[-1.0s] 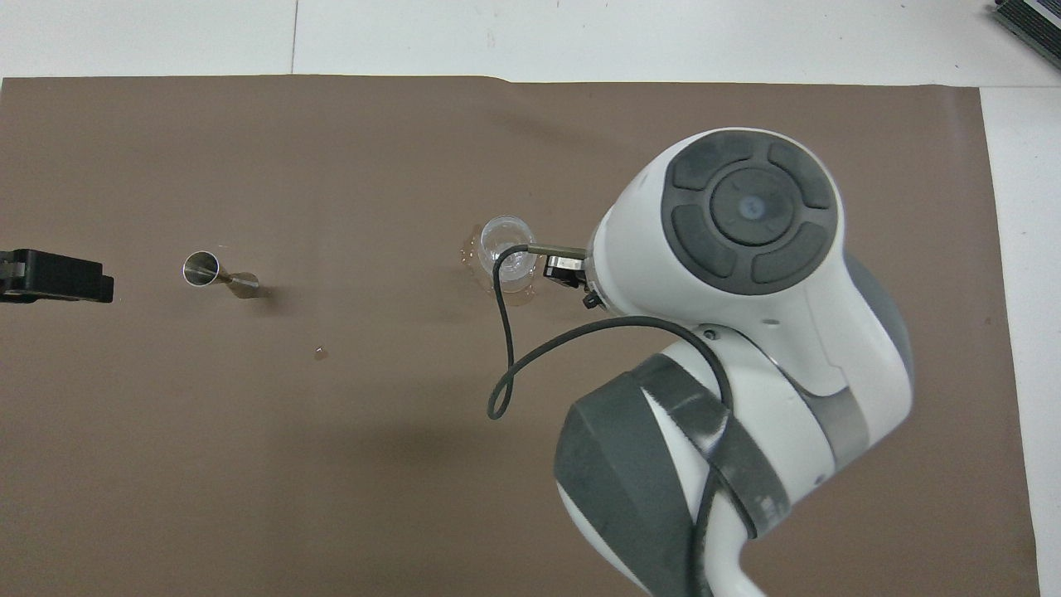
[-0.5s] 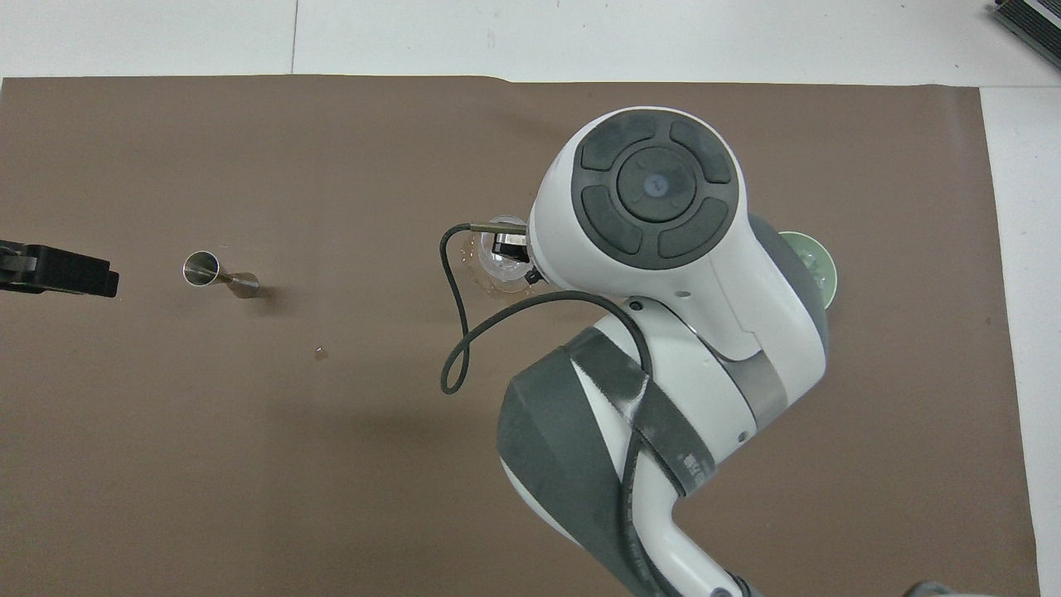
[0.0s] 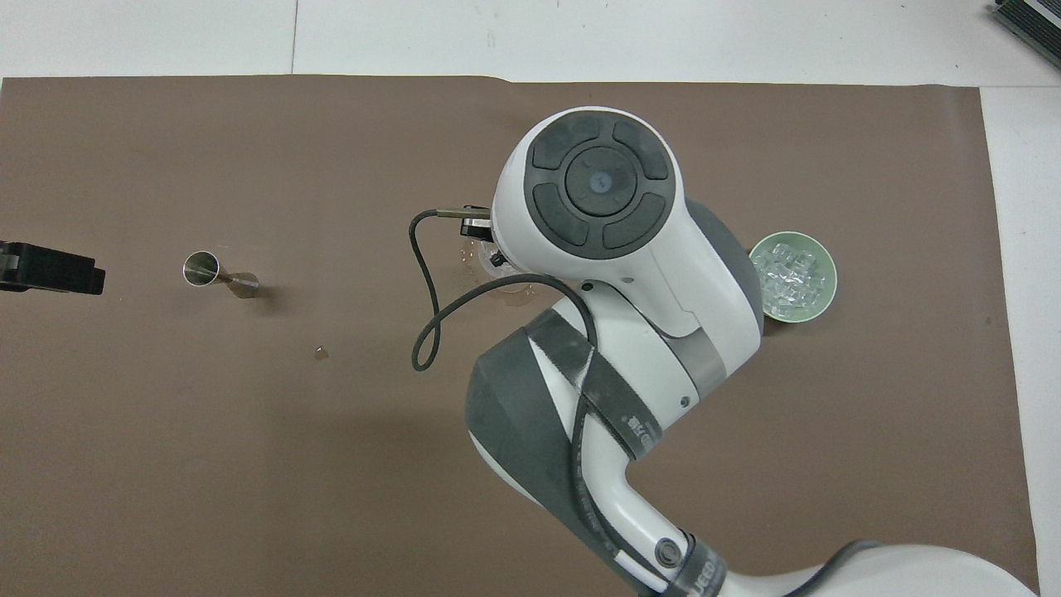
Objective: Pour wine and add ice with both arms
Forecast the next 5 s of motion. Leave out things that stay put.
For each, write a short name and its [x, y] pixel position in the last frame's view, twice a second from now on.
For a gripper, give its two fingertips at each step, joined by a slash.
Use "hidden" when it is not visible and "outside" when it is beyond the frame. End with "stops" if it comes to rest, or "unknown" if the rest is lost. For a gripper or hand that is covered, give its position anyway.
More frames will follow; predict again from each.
robot's right gripper: [540, 239]/[516, 236] [528, 228]/[504, 224] [529, 236]/[506, 233] [519, 238]/[497, 236] [519, 238]/[497, 236] [523, 237]/[495, 234] [524, 235]/[496, 232] [595, 194]/[554, 185] [744, 209]/[668, 190] [808, 237]/[729, 215] [893, 284]/[795, 257]

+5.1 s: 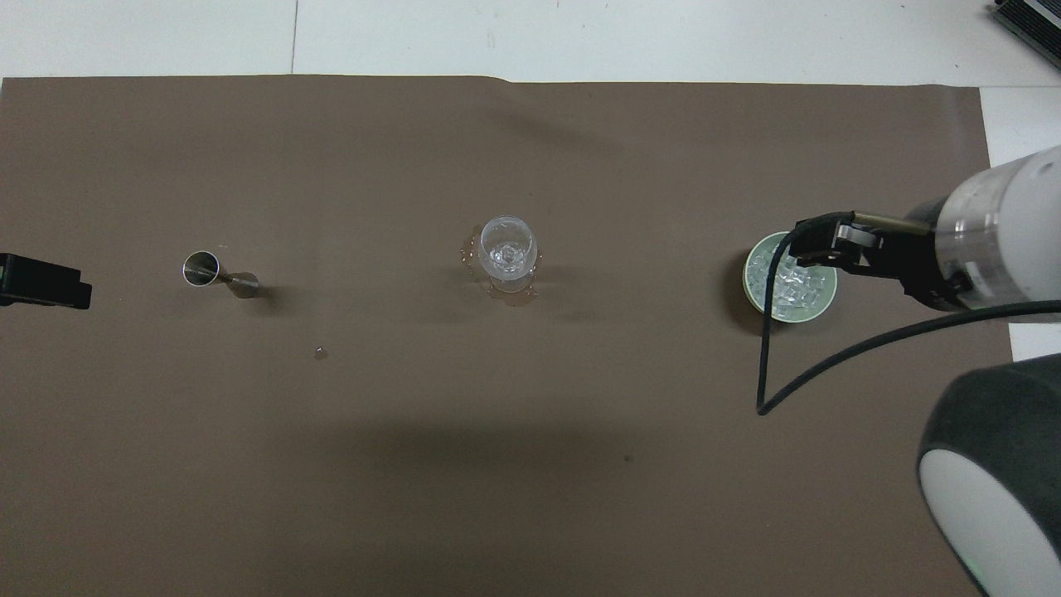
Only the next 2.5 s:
robot's right gripper: [905, 282]/[806, 256] [1021, 283]/[917, 258] [1054, 296]/[946, 273] outside/[952, 278] [1047, 300]/[939, 286] unknown

